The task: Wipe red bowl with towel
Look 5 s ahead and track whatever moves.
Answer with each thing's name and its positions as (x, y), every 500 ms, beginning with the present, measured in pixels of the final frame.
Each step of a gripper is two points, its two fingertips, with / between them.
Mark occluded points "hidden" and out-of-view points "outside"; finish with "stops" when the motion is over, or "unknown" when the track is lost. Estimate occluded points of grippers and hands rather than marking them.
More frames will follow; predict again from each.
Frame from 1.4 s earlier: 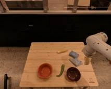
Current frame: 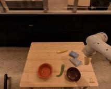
robot's right gripper: (86, 63)/(83, 51) (84, 61)/(80, 49) (83, 61)/(79, 49) (82, 61)/(79, 49) (81, 61)/(78, 50) (80, 61)/(77, 51) (79, 61)/(76, 51) (78, 61)/(75, 51) (78, 61)/(75, 51) (78, 63)/(73, 53) (79, 66)/(73, 56)

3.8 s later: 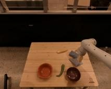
grey towel: (76, 62) (76, 62) (76, 61) (76, 60) (76, 60) (76, 59) (76, 58) (76, 58) (76, 57) (76, 56) (75, 56)
robot's right gripper: (78, 61)/(75, 51) (78, 62)/(74, 52) (79, 65)/(73, 55) (79, 67)/(72, 57) (79, 67)/(72, 58) (79, 67)/(72, 58) (79, 65)/(73, 58) (77, 62)/(75, 59) (77, 59)/(76, 59) (78, 58)/(77, 57) (76, 55)/(75, 55)

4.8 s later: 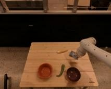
grey towel: (76, 56) (73, 56) (71, 56) (69, 57) (67, 57) (65, 57) (62, 58) (60, 58) (58, 58) (56, 58) (54, 59)
robot's right gripper: (77, 56)/(77, 56) (75, 55)/(74, 54) (71, 53)/(71, 52) (68, 52)/(68, 52) (67, 53)/(66, 52) (64, 52)/(64, 52) (62, 52)/(62, 52) (60, 54)/(60, 53) (59, 55)/(58, 55) (56, 56)/(56, 55) (54, 58)/(54, 57)

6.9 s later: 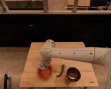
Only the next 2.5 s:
grey towel: (43, 66) (43, 68) (43, 69) (42, 70) stops
robot's right gripper: (44, 65)/(43, 65) (44, 67)/(43, 66) (44, 67)/(43, 67) (43, 69)/(43, 68) (43, 69)/(43, 69) (44, 70)/(43, 70)

